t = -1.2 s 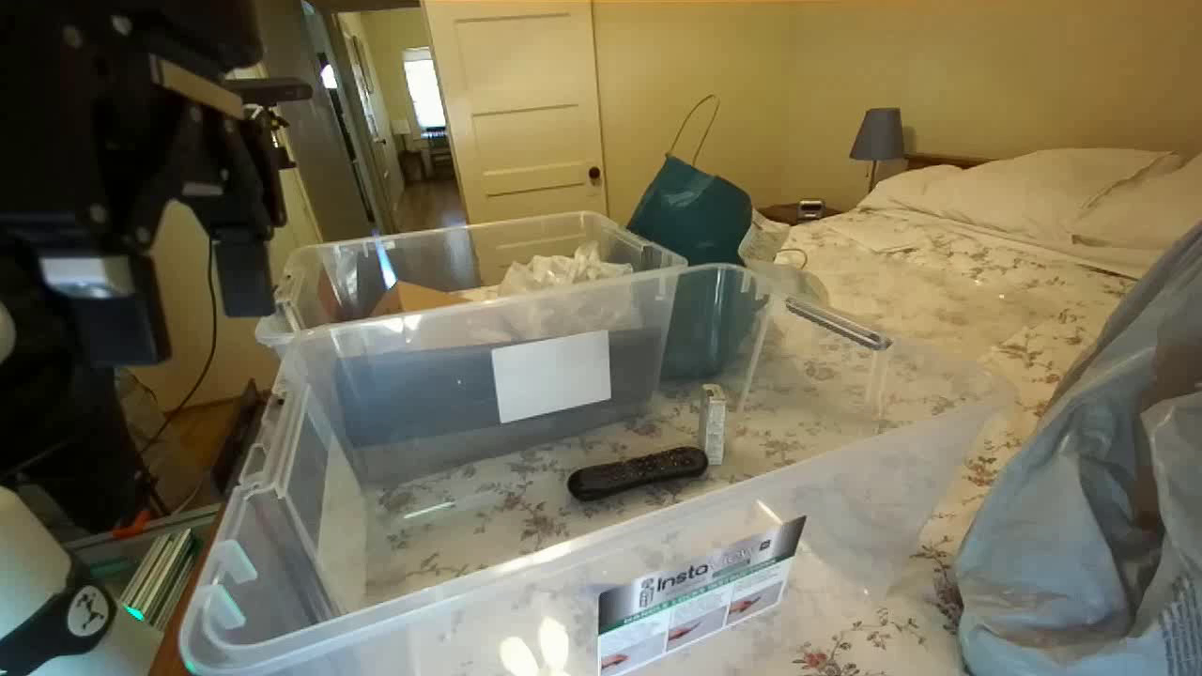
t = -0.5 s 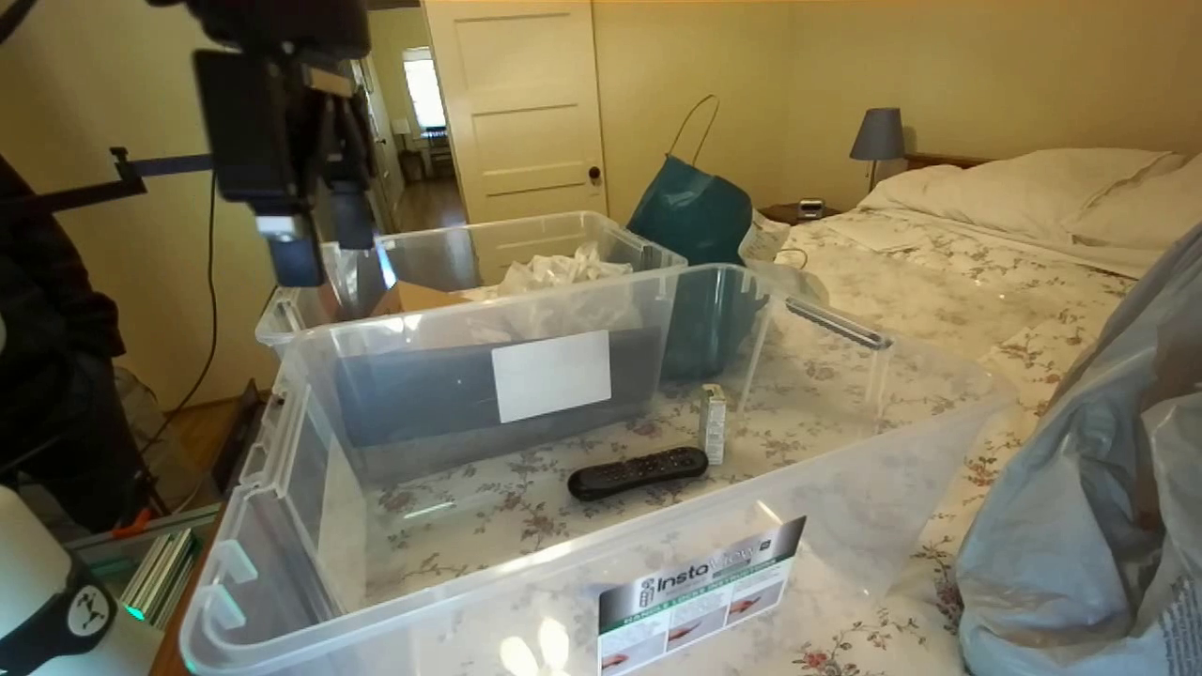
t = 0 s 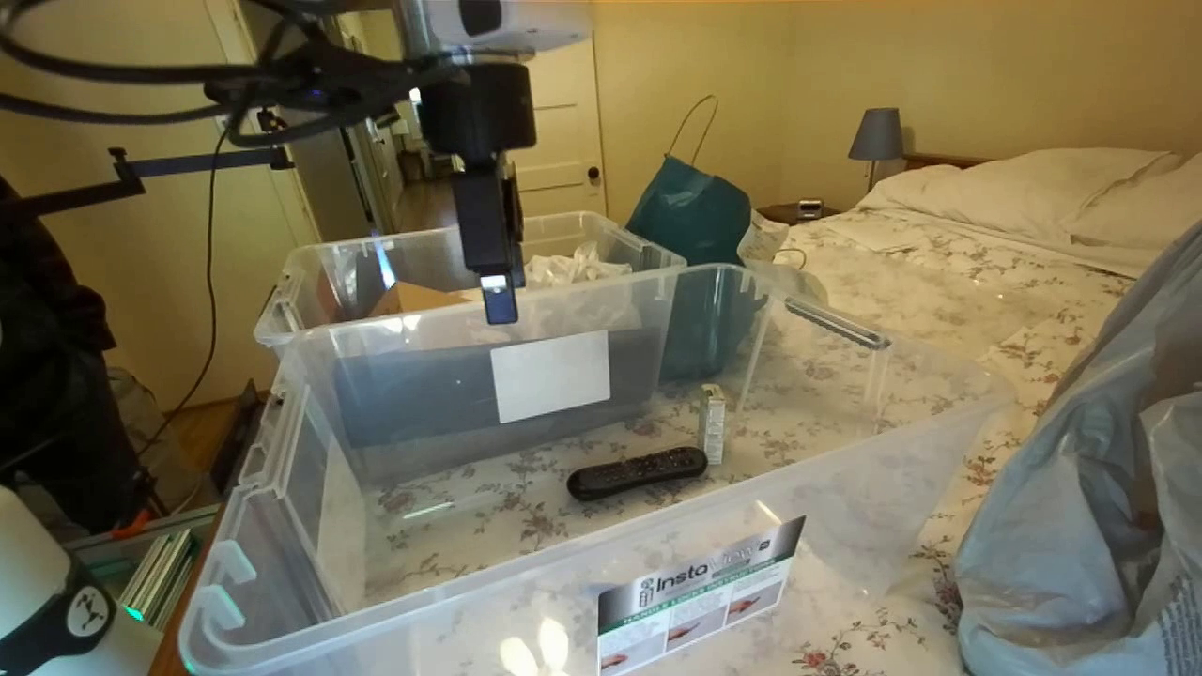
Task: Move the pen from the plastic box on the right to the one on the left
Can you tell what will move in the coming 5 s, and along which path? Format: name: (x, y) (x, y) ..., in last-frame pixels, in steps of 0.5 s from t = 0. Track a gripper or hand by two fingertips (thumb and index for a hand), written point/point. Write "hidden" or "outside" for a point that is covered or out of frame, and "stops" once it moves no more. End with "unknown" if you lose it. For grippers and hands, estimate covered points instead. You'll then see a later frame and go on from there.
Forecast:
gripper: (505, 321)/(516, 290) (524, 345)/(532, 316) (548, 478)/(558, 435) (593, 564)/(608, 516) (611, 612)/(620, 544) (606, 612)/(622, 539) (623, 594)/(640, 526) (650, 634)/(662, 566) (658, 626)/(664, 584) (658, 613)/(660, 601) (638, 606)/(640, 593)

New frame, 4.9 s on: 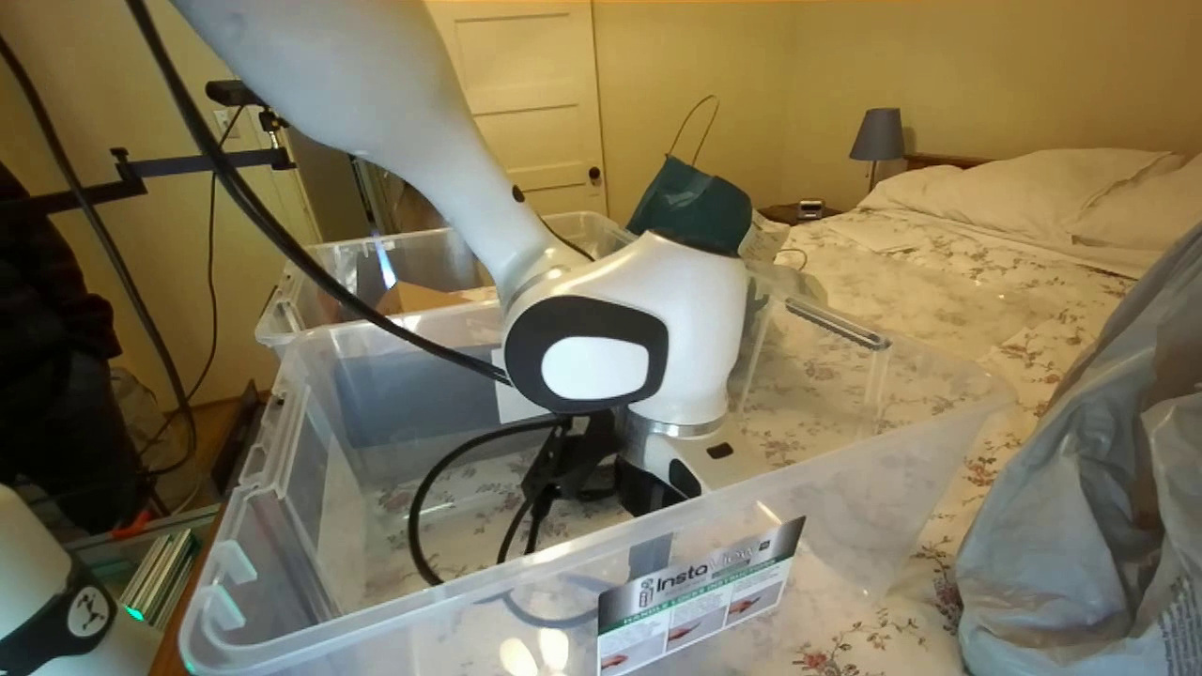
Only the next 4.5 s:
blue pen: hidden (586, 503) (563, 453) (538, 399) (477, 295) (407, 179) (374, 168) (410, 186) hidden hidden
human hand: outside outside outside outside outside (15, 229)/(38, 237) (59, 242)/(88, 255) (61, 277)/(91, 287) (26, 282)/(56, 291) outside
gripper: (641, 610)/(643, 597) (594, 530)/(596, 517) (535, 420)/(538, 409) (537, 415)/(539, 404) (549, 288)/(547, 279) (431, 175)/(425, 171) (386, 165)/(379, 163) (434, 172)/(426, 171) (465, 205)/(441, 202) (529, 195)/(483, 183)

